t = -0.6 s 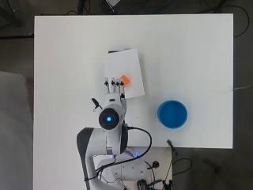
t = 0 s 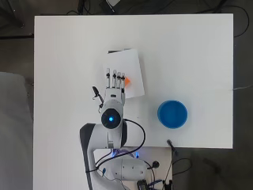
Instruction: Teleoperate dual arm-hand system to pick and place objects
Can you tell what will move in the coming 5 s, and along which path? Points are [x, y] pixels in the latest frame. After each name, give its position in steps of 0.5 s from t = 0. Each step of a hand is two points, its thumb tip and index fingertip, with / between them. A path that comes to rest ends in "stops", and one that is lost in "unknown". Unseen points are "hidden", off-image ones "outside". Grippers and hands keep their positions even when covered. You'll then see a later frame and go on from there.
orange cube: [124, 81] [124, 81] [124, 81] [124, 81] [123, 81] [121, 79] [148, 78] [174, 97] hidden hidden hidden
five-fingered robot hand: [94, 87]/[108, 68] [100, 83]/[114, 65] [106, 79]/[119, 62] [111, 77]/[124, 62] [112, 81]/[123, 69] [116, 79]/[121, 71] [141, 77]/[147, 69] [168, 95]/[176, 90] [168, 104]/[176, 98] [160, 99]/[175, 89] [135, 94]/[155, 75]

